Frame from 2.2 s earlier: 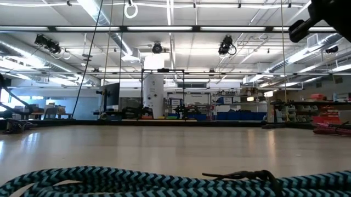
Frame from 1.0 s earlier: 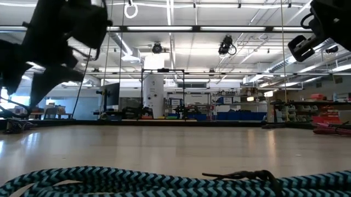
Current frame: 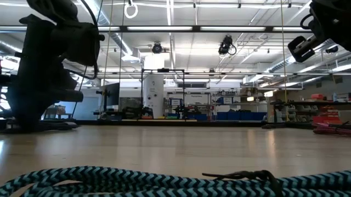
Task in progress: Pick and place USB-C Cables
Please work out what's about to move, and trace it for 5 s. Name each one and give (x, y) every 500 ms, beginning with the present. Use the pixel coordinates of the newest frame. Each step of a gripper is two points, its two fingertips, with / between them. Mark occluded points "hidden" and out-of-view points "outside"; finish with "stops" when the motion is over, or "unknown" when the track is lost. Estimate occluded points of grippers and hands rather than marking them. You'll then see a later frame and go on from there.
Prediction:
purple coiled cable: (39, 127) (92, 32) hidden hidden hidden hidden hidden hidden hidden hidden hidden
robot's left gripper: (23, 132)/(26, 133) (77, 37)/(79, 35) outside outside outside outside outside (176, 66)/(184, 61) (194, 57)/(196, 55) (191, 70)/(193, 68) (191, 72)/(192, 70)
robot's right gripper: (313, 4)/(312, 5) (302, 10)/(301, 11) (296, 13)/(295, 14) (293, 13)/(292, 14) (293, 12)/(293, 14) (294, 12)/(293, 13) (294, 13)/(293, 14) (297, 20)/(296, 21) (308, 70)/(308, 71) outside outside

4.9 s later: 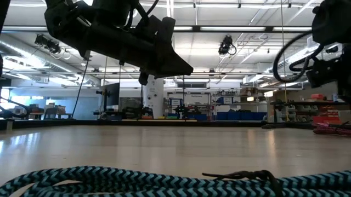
red braided cable: (332, 129) (314, 117) (276, 87) (238, 56) (215, 39) (200, 39) (119, 26) (32, 11) hidden hidden hidden
robot's left gripper: (191, 72)/(193, 70) (191, 73)/(192, 71) (195, 62)/(197, 59) (201, 34)/(205, 17) (211, 15)/(214, 2) (212, 22)/(213, 21) (156, 12)/(157, 9) outside outside outside outside
robot's right gripper: outside outside (244, 37)/(244, 37) (215, 26)/(215, 26) (212, 31)/(212, 32) (222, 57)/(221, 58) (239, 82)/(238, 81) (230, 92)/(230, 90) (228, 88)/(228, 87) (228, 88)/(228, 86) (232, 88)/(231, 86)

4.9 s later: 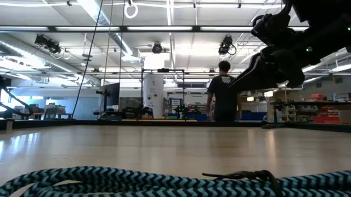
pink braided cable: hidden hidden hidden hidden hidden hidden hidden hidden (243, 64) (221, 47) (214, 36)
robot's left gripper: outside (45, 41)/(51, 19) (184, 40)/(190, 31) (232, 65)/(238, 58) (243, 50)/(245, 40) (244, 46)/(245, 36) (244, 45)/(245, 35) (244, 46)/(246, 36) (235, 70)/(246, 44) (232, 74)/(238, 66) (183, 21)/(184, 19)
robot's right gripper: (230, 87)/(230, 85) (248, 66)/(243, 66) outside outside outside outside outside (330, 73)/(329, 74) (250, 34)/(250, 34) (250, 39)/(250, 40) (252, 68)/(252, 69)

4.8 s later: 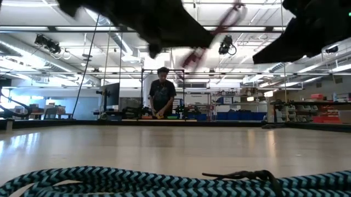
dark purple coiled cable: (274, 126) (274, 126) (274, 126) (274, 126) (274, 126) (274, 126) (274, 126) (274, 126) (274, 126) (258, 121) (237, 75)
robot's left gripper: (214, 44)/(214, 42) (44, 19)/(44, 15) outside outside outside (62, 8)/outside (153, 55)/(163, 47) (199, 69)/(209, 62) (199, 66)/(209, 58) (199, 66)/(209, 59) (194, 72)/(203, 67)
robot's right gripper: (254, 59)/(253, 62) (239, 81)/(241, 81) (232, 80)/(234, 80) (232, 80)/(233, 80) (233, 81)/(234, 80) (267, 83)/(260, 83) (279, 84)/(281, 84) (261, 110)/(264, 107) (271, 129)/(267, 124) (256, 123)/(256, 123) (222, 54)/(222, 54)

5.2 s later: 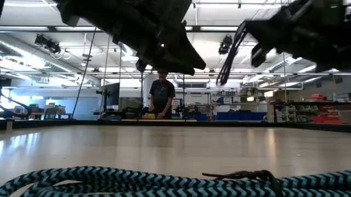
dark purple coiled cable: (231, 54) (231, 43) (232, 34) (214, 30) (196, 25) hidden hidden hidden hidden hidden hidden
robot's left gripper: (195, 72)/(204, 67) (221, 44)/(235, 31) (226, 44)/(231, 40) (232, 38)/(233, 38) (180, 21)/(181, 21) outside outside outside outside (93, 31)/outside (160, 138)/(17, 97)
robot's right gripper: (244, 23)/(244, 24) outside outside outside (238, 29)/(231, 43) (236, 36)/(230, 47) (236, 36)/(230, 47) (236, 37)/(230, 48) (236, 37)/(230, 48) (255, 28)/(242, 41) (259, 37)/(248, 49)

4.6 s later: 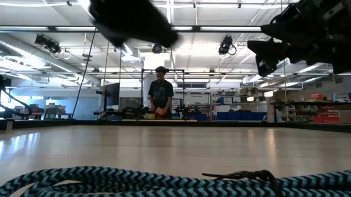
teal and black braided cable: (175, 184) (175, 184) (178, 158) (189, 62) hidden hidden hidden hidden hidden hidden hidden
robot's left gripper: (162, 32)/outside (146, 159)/outside (168, 189)/outside (169, 71)/(170, 69) outside outside outside outside (108, 39)/(115, 31) (229, 35)/(229, 35) outside
robot's right gripper: (260, 30)/(247, 44) (258, 36)/(247, 49) (257, 34)/(247, 46) (257, 32)/(247, 45) (251, 38)/(243, 49) (251, 38)/(243, 49) (251, 38)/(243, 49) (254, 36)/(245, 47) (319, 69)/(299, 87) outside outside

